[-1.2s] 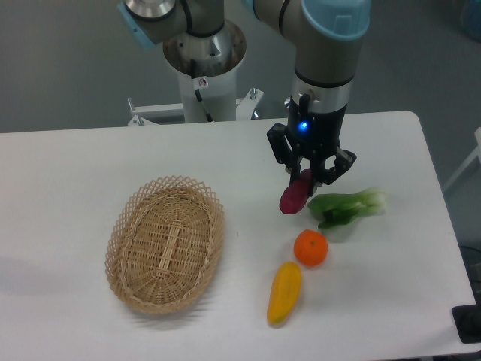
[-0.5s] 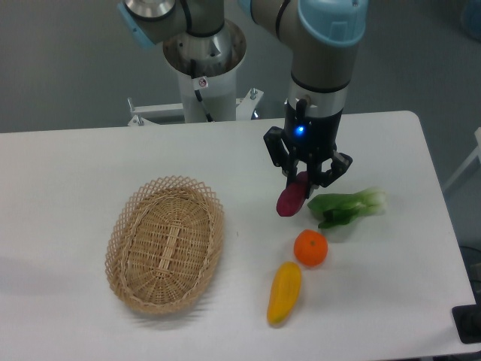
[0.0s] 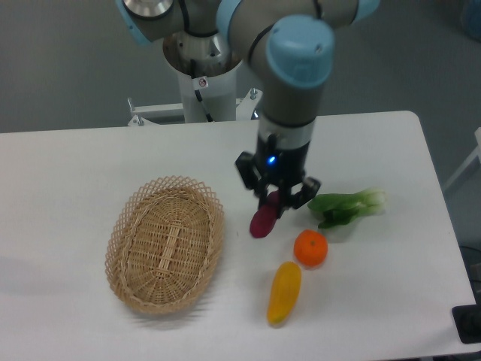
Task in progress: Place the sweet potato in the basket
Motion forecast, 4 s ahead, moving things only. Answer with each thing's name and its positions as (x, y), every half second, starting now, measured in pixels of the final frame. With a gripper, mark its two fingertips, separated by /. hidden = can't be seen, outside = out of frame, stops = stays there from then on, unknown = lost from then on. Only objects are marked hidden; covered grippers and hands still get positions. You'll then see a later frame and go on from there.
purple sweet potato: (267, 215) (213, 243) (182, 245) (175, 242) stops
gripper: (280, 212)/(263, 205) (222, 241)/(206, 235) (185, 246)/(171, 242) (181, 243)/(169, 237) (181, 244)/(168, 237) (191, 252)/(157, 236) (230, 259)/(189, 247) (293, 221)/(248, 209) (310, 190)/(272, 166)

